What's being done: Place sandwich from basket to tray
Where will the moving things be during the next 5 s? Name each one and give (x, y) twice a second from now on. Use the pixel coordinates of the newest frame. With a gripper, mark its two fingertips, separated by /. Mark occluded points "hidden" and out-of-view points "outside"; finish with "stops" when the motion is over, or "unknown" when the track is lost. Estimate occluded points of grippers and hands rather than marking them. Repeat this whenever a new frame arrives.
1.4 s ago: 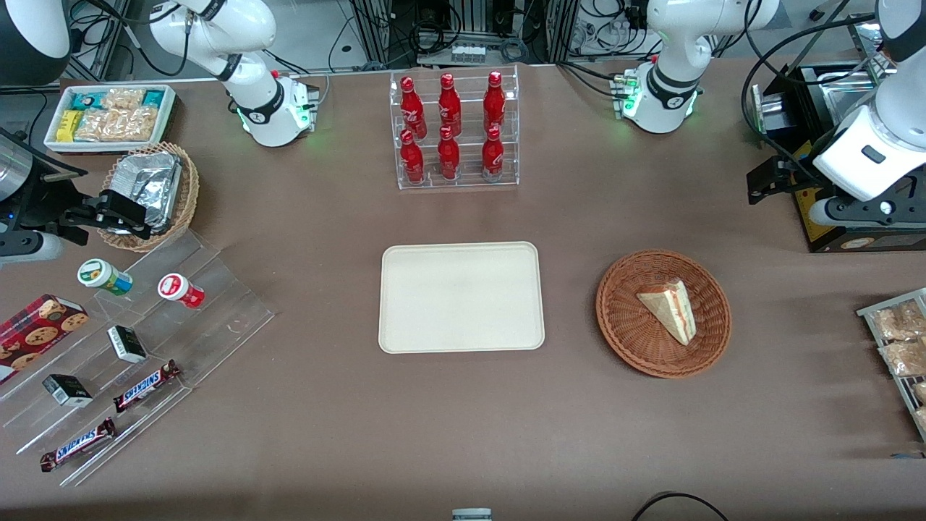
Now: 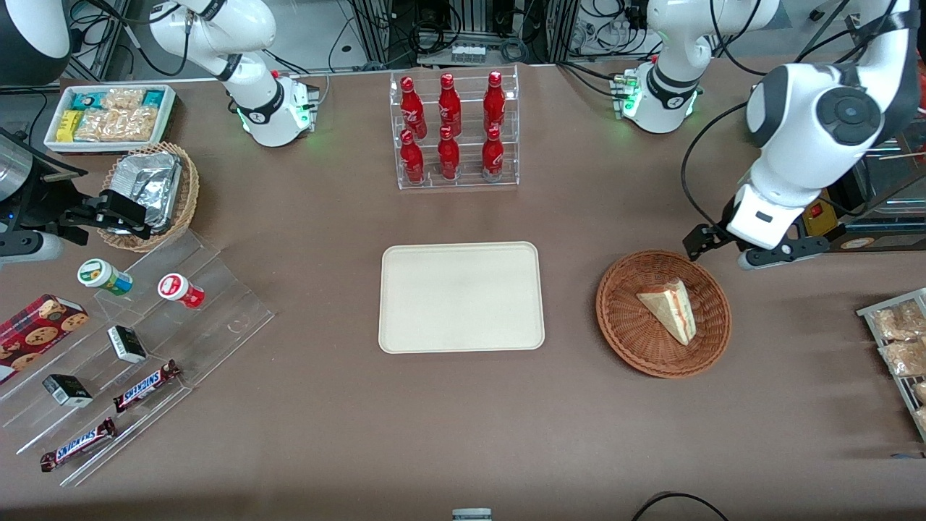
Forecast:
triangular sandwich: (670, 310) (670, 310) (670, 310) (670, 310) (670, 310) (670, 310) (651, 300) (619, 292) (575, 290) (543, 294) (517, 300)
gripper: (692, 257)/(736, 247) (676, 269)/(714, 254) (668, 285)/(703, 269) (665, 296)/(695, 278) (668, 298)/(680, 289) (672, 297)/(677, 293) (666, 280)/(672, 277) (617, 264)/(624, 263) (570, 257)/(577, 257) (542, 264)/(548, 264) (513, 271)/(519, 270)

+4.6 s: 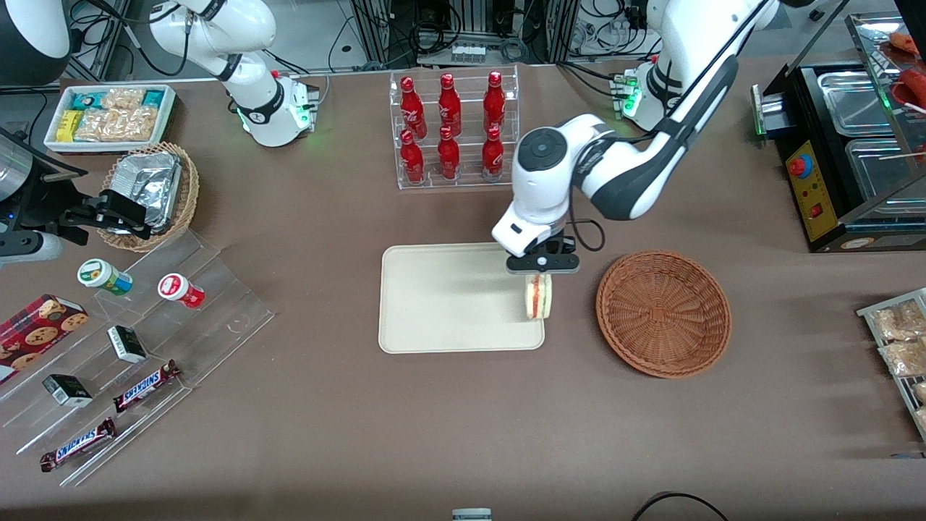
triangular sandwich: (537, 295) (511, 301) (503, 302) (494, 303) stops
gripper: (537, 266)/(543, 265) (510, 273)/(516, 273) (503, 277)/(509, 276) (490, 277)/(496, 277) (492, 283)/(498, 283) (486, 286)/(507, 284) (471, 287)/(511, 280) (489, 273)/(532, 260) (521, 254)/(570, 243) (619, 245)/(676, 239) (710, 214)/(772, 219)

